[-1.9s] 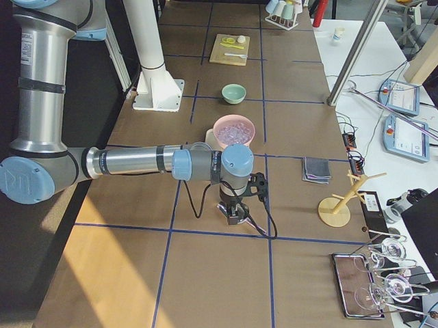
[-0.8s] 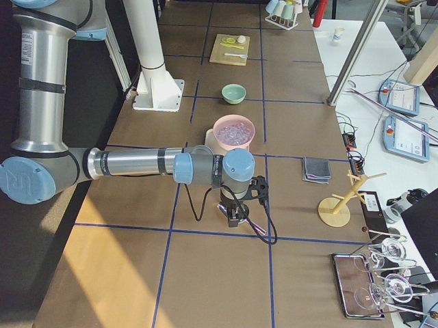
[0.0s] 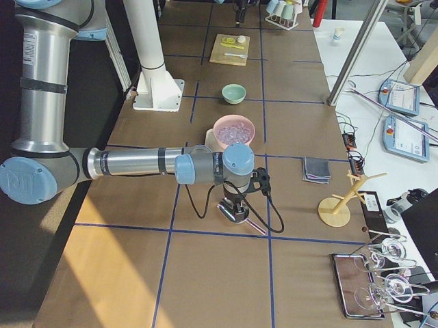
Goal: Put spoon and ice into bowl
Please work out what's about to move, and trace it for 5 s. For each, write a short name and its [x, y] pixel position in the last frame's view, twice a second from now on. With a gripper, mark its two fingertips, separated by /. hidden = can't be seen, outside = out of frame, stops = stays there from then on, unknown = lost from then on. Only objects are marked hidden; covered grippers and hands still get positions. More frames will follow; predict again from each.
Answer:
white plastic spoon: [236, 55] [236, 55] [236, 55] [236, 55] [236, 55] [236, 55] [236, 55] [234, 64] [231, 74] [228, 84] [227, 93]
robot's left gripper: [239, 24]/[235, 28] [236, 45]/[231, 52] [237, 50]/[233, 56] [236, 53]/[232, 59] [235, 55]/[232, 59] [234, 57]/[233, 58] [234, 57]/[233, 58] [234, 65]/[233, 66] [227, 80]/[227, 81] [226, 87]/[226, 89] [226, 84]/[225, 91]
robot's right gripper: [231, 193]/[237, 216] [231, 191]/[236, 214] [231, 191]/[236, 213] [230, 190]/[235, 213] [230, 190]/[235, 213] [230, 190]/[235, 213] [229, 190]/[234, 213] [229, 190]/[234, 213] [229, 189]/[234, 212] [229, 189]/[234, 212] [230, 185]/[235, 207]

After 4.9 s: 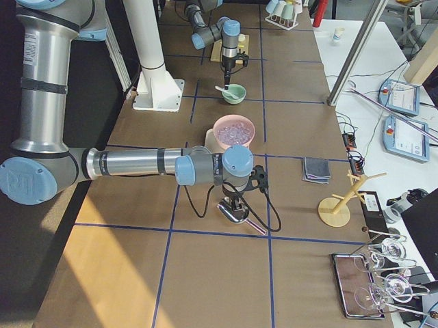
clear ice cube: [229, 136] [229, 136] [229, 136] [229, 136] [229, 136] [229, 136] [229, 133] [230, 115] [231, 102] [233, 97] hidden
robot's left gripper: [226, 86]/[225, 90] [231, 77]/[230, 85] [237, 60]/[236, 67] [239, 52]/[239, 58] [239, 51]/[239, 57] [239, 51]/[239, 57] [239, 51]/[239, 57] [238, 49]/[237, 55] [238, 38]/[236, 44] stops
robot's right gripper: [229, 187]/[234, 210] [238, 158]/[242, 179] [243, 117]/[242, 133] [239, 123]/[232, 135] [235, 126]/[227, 136] [235, 128]/[227, 138] [234, 132]/[230, 137] [233, 122]/[231, 125] [227, 93]/[225, 97] [229, 84]/[227, 87] [230, 82]/[227, 89]

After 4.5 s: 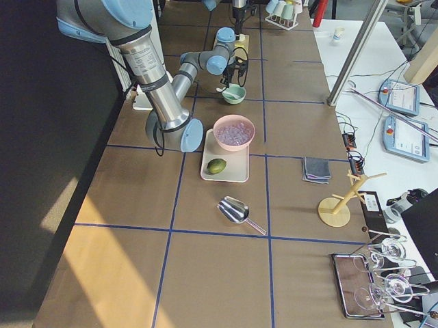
robot's left gripper: [238, 35]/[236, 41] [238, 35]/[236, 41] [238, 34]/[236, 41] [239, 30]/[237, 37] [243, 11]/[238, 18] outside/[240, 0] outside outside outside stops
robot's right gripper: [229, 84]/[227, 87] [230, 83]/[227, 88] [236, 84]/[230, 95] [240, 109]/[235, 124] [236, 155]/[236, 174] [229, 190]/[233, 212] [226, 198]/[231, 221] [226, 200]/[231, 222] [226, 202]/[230, 225] [229, 199]/[234, 222] [230, 196]/[235, 218]

